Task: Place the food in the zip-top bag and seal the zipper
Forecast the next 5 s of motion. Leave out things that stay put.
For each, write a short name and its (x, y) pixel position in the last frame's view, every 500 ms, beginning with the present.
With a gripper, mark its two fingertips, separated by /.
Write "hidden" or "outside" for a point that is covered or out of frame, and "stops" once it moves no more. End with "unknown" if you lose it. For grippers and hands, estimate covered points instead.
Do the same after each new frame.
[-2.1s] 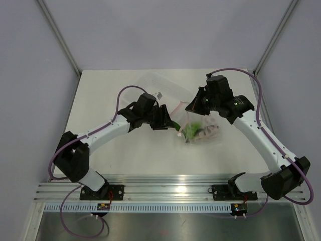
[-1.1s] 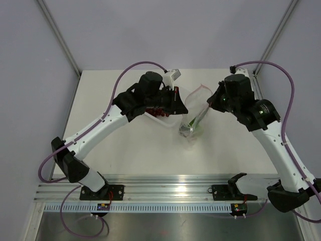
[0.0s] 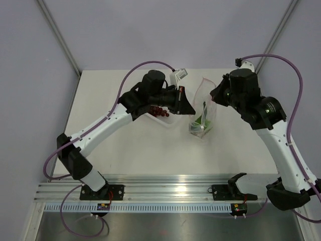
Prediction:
clear zip-top bag: (203, 109) (193, 122) (200, 116) (194, 115) (192, 115) (192, 115) (193, 116) (194, 116) stops
bunch of red grapes: (153, 108) hidden (153, 108) (153, 108) (153, 108) (153, 108) (157, 109) (156, 99) (156, 78) (172, 92) (182, 95)
dark green pepper: (199, 122) (188, 130) (195, 128) (194, 127) (193, 127) (193, 127) (194, 126) stops
light green lettuce: (205, 125) (200, 131) (205, 132) stops
grey toy fish: (198, 125) (186, 137) (194, 133) (189, 133) (187, 134) (187, 134) (187, 134) stops
robot's left gripper: (195, 112)/(195, 112) (192, 128)/(192, 128) (192, 116)/(194, 117) (171, 105)/(179, 106) (146, 90)/(159, 88) (140, 102)/(154, 100) (145, 107)/(155, 106) (153, 95)/(154, 94) (152, 67)/(153, 67) (170, 79)/(171, 79) (188, 89)/(189, 89)
robot's right gripper: (212, 93)/(212, 93) (206, 111)/(206, 111) (211, 100)/(211, 100) (202, 101)/(202, 101) (198, 101)/(198, 101) (199, 101)/(199, 101) (199, 101)/(199, 101) (201, 101)/(201, 101) stops

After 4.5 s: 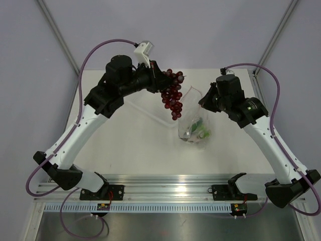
clear zip-top bag: (194, 117) (195, 118) (194, 121) (195, 125) (195, 124) (195, 122) (195, 121) (196, 114) (202, 111) (199, 114) (192, 120)
bunch of red grapes: (173, 93) (183, 95) (191, 103) (193, 114) (192, 124) (194, 127) (195, 129) (195, 126) (203, 125) (201, 122) (193, 127)
dark green pepper: (195, 126) (196, 126) (197, 127) (197, 129) (197, 130) hidden hidden hidden (197, 119) (196, 119) hidden
light green lettuce: (203, 133) (203, 133) (204, 133) (204, 132) (205, 130) (207, 129) (208, 129) hidden hidden hidden (206, 124)
grey toy fish: (188, 135) (189, 135) (189, 136) (189, 137) (192, 136) (197, 133) (199, 132) (194, 130) (199, 131) (197, 130) (190, 132)
robot's left gripper: (172, 80)/(173, 80) (188, 88)/(189, 89) (192, 92)/(193, 92) (196, 108)/(197, 108) (190, 117)/(197, 120) (183, 111)/(188, 115) (174, 116)/(185, 121) (186, 114)/(186, 114) (195, 108)/(195, 108) (194, 111)/(194, 111) (181, 117)/(182, 117)
robot's right gripper: (200, 102)/(200, 102) (203, 102)/(203, 102) (202, 102)/(202, 102) (202, 103)/(202, 103) (202, 103)/(202, 103) (202, 103)/(202, 103) (202, 103)/(202, 103) (205, 100)/(205, 100) (216, 94)/(216, 94) (200, 94)/(207, 95) (190, 113)/(204, 110)

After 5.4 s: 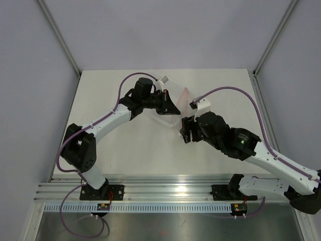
clear zip-top bag: (191, 119) (188, 122) (187, 123) (187, 123) (186, 123) (183, 118) (181, 124) stops
bunch of red grapes: hidden (190, 128) (190, 128) (190, 128) (190, 127) (182, 130) (177, 135) (176, 136) (176, 136) (177, 134) (178, 134)
light green lettuce: hidden (205, 124) (205, 124) (205, 124) (206, 124) (191, 138) (180, 146) (178, 148) (176, 147) stops
grey toy fish: hidden (189, 130) (189, 130) (189, 130) (190, 128) (181, 130) (174, 135) (172, 136) stops
robot's left gripper: (180, 112)/(180, 112) (168, 105)/(179, 105) (147, 126)/(160, 127) (162, 143)/(173, 142) (168, 141)/(170, 140) (168, 123)/(168, 123) (169, 123)/(169, 123) (166, 129)/(166, 129) (164, 125)/(164, 126) (162, 113)/(166, 126) (150, 119)/(156, 132)
robot's right gripper: (181, 130)/(194, 125) (187, 113)/(201, 112) (179, 108)/(193, 107) (167, 103)/(181, 101) (176, 102)/(176, 102) (194, 95)/(194, 95) (199, 105)/(208, 105) (194, 104)/(208, 99) (182, 105)/(186, 102) (189, 101)/(189, 101) (188, 102)/(188, 102)

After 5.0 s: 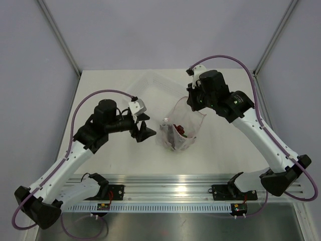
light green lettuce: (175, 146) (175, 146) (175, 146) (175, 146) hidden hidden hidden (173, 144) (172, 144) (170, 144) (168, 144)
robot's left gripper: (150, 118)/(156, 132) (160, 112)/(165, 126) (168, 116)/(171, 126) (170, 120)/(170, 120) (167, 121)/(168, 122) (167, 118)/(169, 126) (168, 123)/(168, 123) (165, 117)/(165, 117) (163, 114)/(163, 114) (163, 113)/(163, 113) (160, 113)/(160, 113)
robot's right gripper: (188, 102)/(188, 102) (187, 102)/(187, 102) (185, 101)/(185, 101) (185, 101)/(185, 101) (188, 100)/(188, 100) (188, 101)/(188, 101) (187, 101)/(190, 100) (178, 100)/(185, 93) (163, 114)/(167, 105) (161, 111)/(162, 109) (165, 112)/(165, 112)

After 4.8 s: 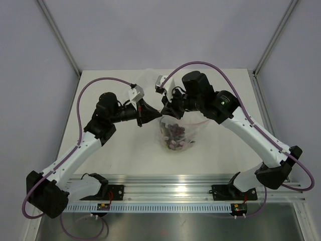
clear zip-top bag: (181, 129) (179, 129) (179, 130) (176, 129) (172, 128) (166, 128) (163, 127) (163, 127) (164, 127) (163, 126) (162, 125)
bunch of red grapes: (175, 136) (173, 136) (173, 136) (171, 136) (169, 136) (163, 136) (161, 135) stops
light green lettuce: (170, 144) (166, 143) (166, 143) (164, 144) (162, 145) (157, 145) (155, 145) stops
grey toy fish: (168, 134) (165, 132) (165, 132) (162, 132) (159, 132) (154, 130) (150, 128) (150, 128) stops
robot's left gripper: (162, 113)/(162, 113) (157, 112)/(157, 112) (157, 105)/(160, 116) (162, 114)/(162, 114) (156, 109)/(156, 109) (147, 107)/(147, 107) (143, 105)/(143, 105) (142, 105)/(142, 105) stops
robot's right gripper: (162, 111)/(162, 111) (170, 113)/(170, 113) (171, 114)/(171, 114) (170, 114)/(170, 114) (171, 113)/(171, 113) (182, 118)/(182, 118) (186, 119)/(186, 119) (190, 120)/(190, 120) (193, 122)/(193, 122) (187, 129)/(198, 116) (175, 120)/(187, 106)

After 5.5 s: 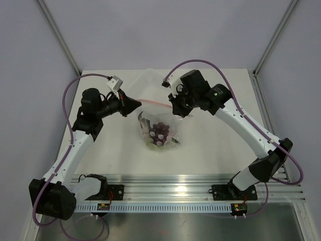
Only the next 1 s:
clear zip-top bag: (162, 124) (188, 113) (225, 92)
bunch of red grapes: (160, 134) (190, 124) (226, 100)
white plastic basket: (159, 97) (166, 92) (170, 89)
dark green pepper: (172, 140) (200, 132) (240, 109)
light green lettuce: (154, 144) (186, 135) (235, 109)
grey toy fish: (148, 126) (176, 117) (215, 88)
robot's left gripper: (141, 103)/(141, 103) (142, 93)/(151, 100) (131, 88)/(143, 97)
robot's right gripper: (174, 112)/(174, 112) (204, 96)/(204, 96) (222, 83)/(225, 82)

